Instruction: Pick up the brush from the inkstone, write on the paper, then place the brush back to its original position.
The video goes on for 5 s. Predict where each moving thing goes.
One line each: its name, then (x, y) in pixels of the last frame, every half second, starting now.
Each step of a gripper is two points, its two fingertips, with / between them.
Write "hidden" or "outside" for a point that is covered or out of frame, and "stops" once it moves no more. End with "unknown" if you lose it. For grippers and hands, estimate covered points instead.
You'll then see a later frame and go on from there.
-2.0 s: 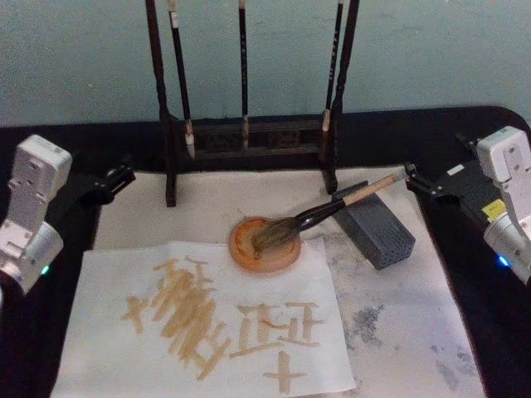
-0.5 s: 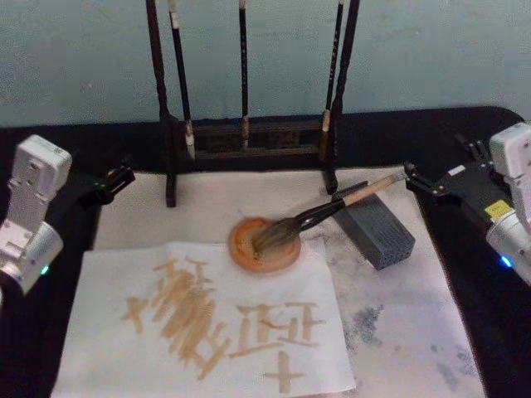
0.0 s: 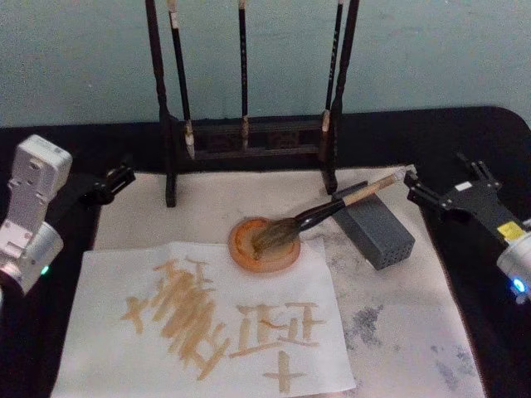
robot's right gripper: (410, 178)/(456, 161) (409, 190)/(439, 192) (409, 188)/(428, 202) (402, 173)/(414, 194) (400, 168)/(410, 192) (393, 167)/(401, 192) (383, 168)/(391, 193) (382, 168)/(390, 192) (383, 172)/(388, 187) (386, 178)/(388, 183) (386, 178)/(388, 183)

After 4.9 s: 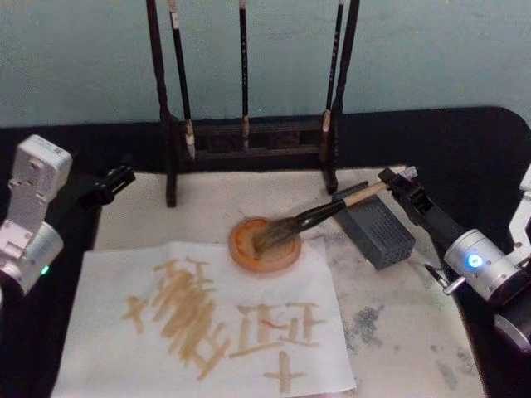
large calligraphy brush: (330, 210) (327, 206) (323, 202) (317, 200) (296, 211) (267, 237) (255, 245) (261, 251) (281, 249) (291, 242) (293, 232)
robot's right gripper: (386, 178)/(388, 183) (396, 172)/(398, 177) (388, 149)/(390, 152) (356, 143)/(360, 145) (322, 145)/(327, 145) (283, 172)/(289, 170) (260, 181)/(266, 178) (279, 186)/(285, 183) (308, 191)/(314, 189) (335, 181)/(341, 179) (320, 158)/(326, 156)

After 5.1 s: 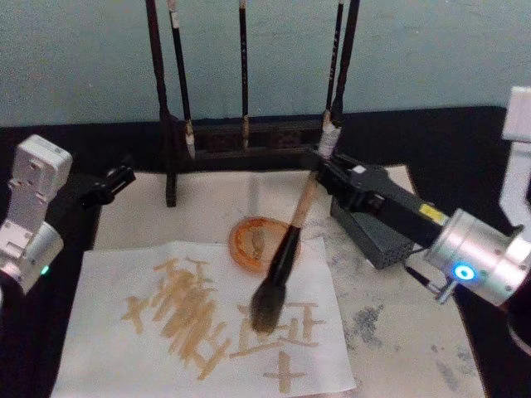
large calligraphy brush: (294, 231) (268, 242) (267, 250) (298, 253) (331, 243) (328, 229) (286, 240) (273, 250) (292, 252) (317, 242) (314, 230)
robot's right gripper: (308, 157)/(313, 155) (273, 168)/(278, 166) (274, 179)/(280, 177) (315, 185)/(320, 184) (358, 175)/(363, 174) (349, 154)/(354, 152) (295, 164)/(301, 163) (287, 181)/(292, 180) (316, 185)/(320, 185) (350, 180)/(355, 180) (344, 152)/(348, 151)

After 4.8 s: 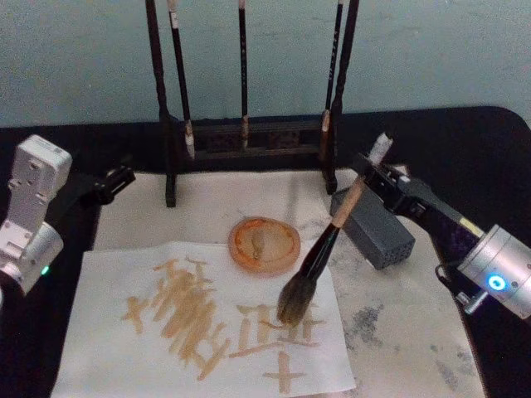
large calligraphy brush: (333, 231) (285, 229) (277, 238) (268, 247) (284, 249) (313, 240) (332, 228) (311, 202) (306, 179) (313, 165) (319, 171)
robot's right gripper: (359, 162)/(364, 162) (303, 153)/(307, 151) (265, 166)/(270, 165) (272, 176)/(277, 175) (306, 179)/(310, 179) (352, 174)/(356, 174) (361, 158)/(366, 158) (334, 126)/(338, 126) (340, 106)/(344, 108) (351, 96)/(354, 100) (360, 110)/(364, 114)

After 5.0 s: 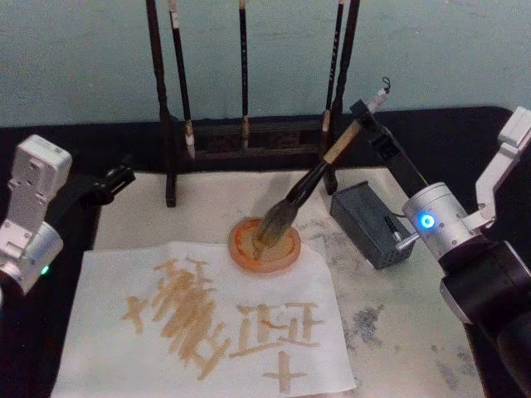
large calligraphy brush: (319, 171) (323, 183) (328, 187) (330, 197) (331, 201) (330, 202) stops
robot's right gripper: (360, 110)/(364, 114) (364, 128)/(368, 131) (373, 132)/(377, 136) (381, 147)/(386, 152) (384, 157)/(389, 162) (381, 156)/(389, 163) (377, 154)/(399, 173) (384, 160)/(417, 181) (402, 170)/(439, 190) (416, 158)/(463, 165) (410, 146)/(467, 137)

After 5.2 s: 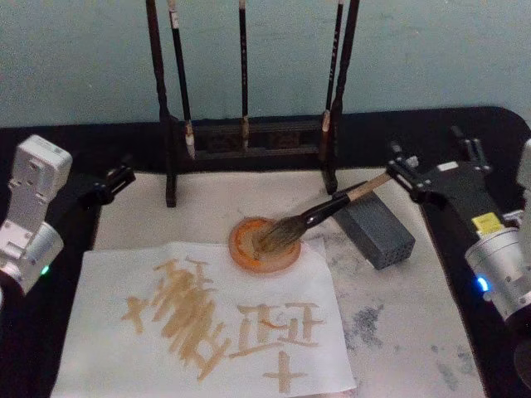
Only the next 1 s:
robot's right gripper: (390, 151)/(447, 136) (317, 185)/(368, 148) (303, 196)/(351, 156)

